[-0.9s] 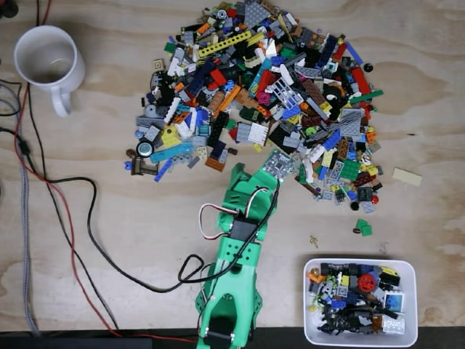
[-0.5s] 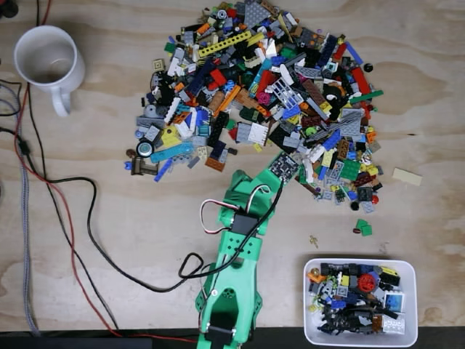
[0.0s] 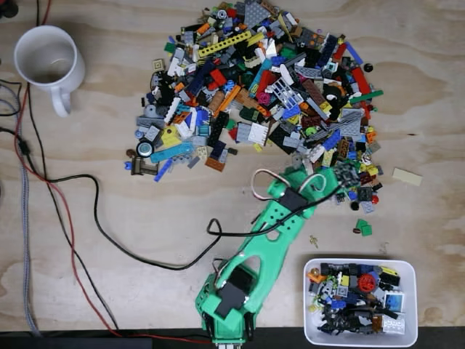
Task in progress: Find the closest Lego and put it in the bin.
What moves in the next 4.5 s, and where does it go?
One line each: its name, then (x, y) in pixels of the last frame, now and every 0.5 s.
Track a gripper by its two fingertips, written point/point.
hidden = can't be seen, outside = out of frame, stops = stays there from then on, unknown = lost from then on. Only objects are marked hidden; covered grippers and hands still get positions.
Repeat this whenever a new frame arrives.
small green Lego plate: (362, 225) hidden hidden hidden hidden hidden hidden hidden hidden (375, 228)
small green Lego tile: (366, 230) hidden hidden hidden hidden (384, 256) (384, 256) (384, 256) (384, 256) hidden
gripper: (300, 196)/(302, 211) (336, 230)/(331, 244) (348, 232)/(341, 245) (351, 233)/(346, 243) (355, 229)/(352, 235) (352, 226)/(349, 233) (357, 235)/(353, 243) (360, 232)/(358, 235) (368, 224)/(366, 227) (378, 270)/(375, 273)

